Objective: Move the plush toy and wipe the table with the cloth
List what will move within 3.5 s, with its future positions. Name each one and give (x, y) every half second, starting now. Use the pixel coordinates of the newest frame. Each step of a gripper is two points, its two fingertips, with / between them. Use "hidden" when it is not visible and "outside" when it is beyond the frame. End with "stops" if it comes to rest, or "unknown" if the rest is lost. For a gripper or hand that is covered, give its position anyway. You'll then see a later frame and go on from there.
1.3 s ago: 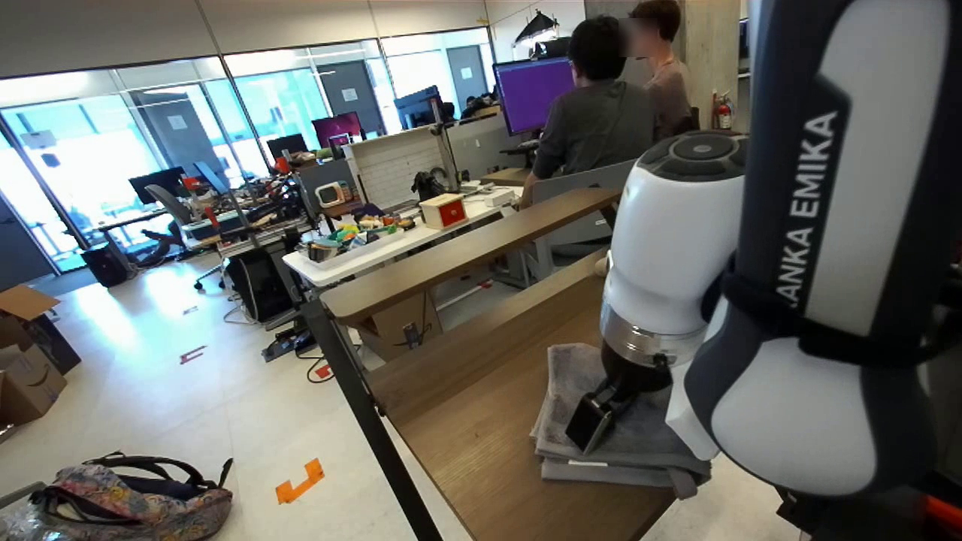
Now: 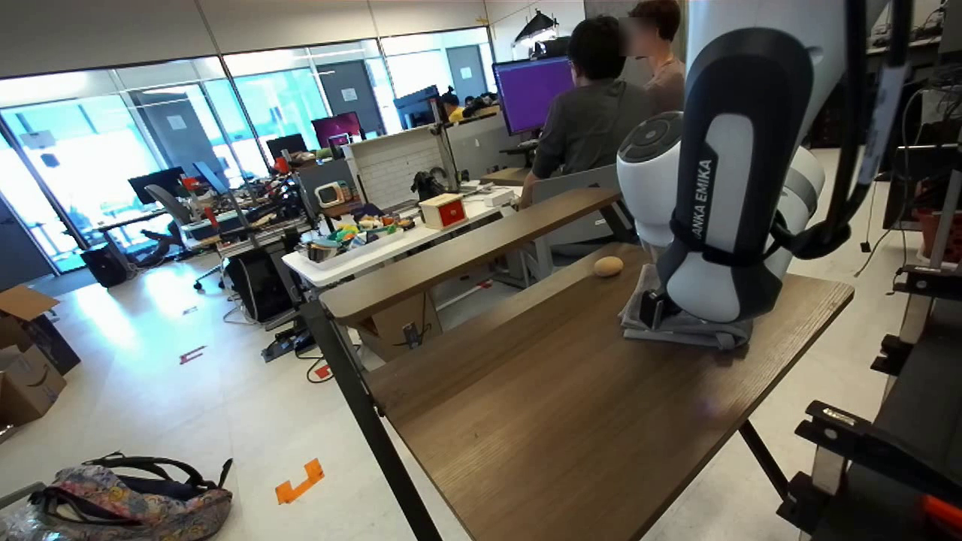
folded gray cloth: (687, 307) (695, 310) (704, 305) (713, 291) (700, 301) (661, 331) (623, 348) (616, 322)
gripper: (716, 285)/(675, 320) (727, 296)/(682, 327) (733, 295)/(687, 324) (748, 275)/(699, 299) (737, 282)/(690, 308) (684, 338)/(635, 364) (661, 336)/(609, 356) (642, 290)/(590, 299)

